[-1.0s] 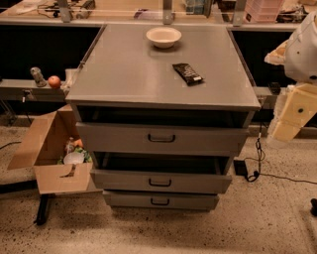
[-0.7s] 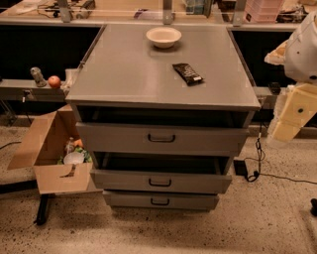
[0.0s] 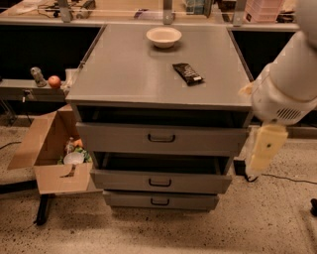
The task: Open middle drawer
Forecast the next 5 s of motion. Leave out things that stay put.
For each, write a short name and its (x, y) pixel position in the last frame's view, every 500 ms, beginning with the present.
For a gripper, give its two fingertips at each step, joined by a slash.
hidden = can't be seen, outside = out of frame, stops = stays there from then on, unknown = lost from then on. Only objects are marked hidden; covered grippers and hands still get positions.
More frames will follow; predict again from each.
robot gripper: (239, 93)/(252, 175) (223, 132)/(235, 207) (216, 144)/(229, 217) (212, 155)/(223, 223) (205, 169)/(215, 230) (202, 172)/(210, 228) (201, 173)/(206, 223) (199, 170)/(203, 216) (195, 168)/(199, 211) (195, 172)/(196, 203) (195, 178)/(194, 194)

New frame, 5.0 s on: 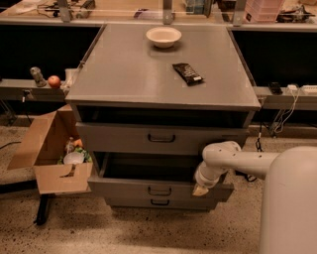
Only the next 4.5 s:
gray drawer with black handle: (161, 178) (161, 181) (161, 181) (161, 182) (161, 184) (161, 187) (161, 190) (160, 192) (160, 195) (160, 196)
robot gripper: (195, 178)/(194, 194) (194, 177)/(196, 207) (193, 174)/(198, 218) (193, 179)/(198, 225) (192, 189)/(197, 235) (191, 194)/(195, 229) (190, 200)/(193, 223) (189, 205)/(192, 221) (189, 211)/(192, 228) (189, 212)/(192, 229)

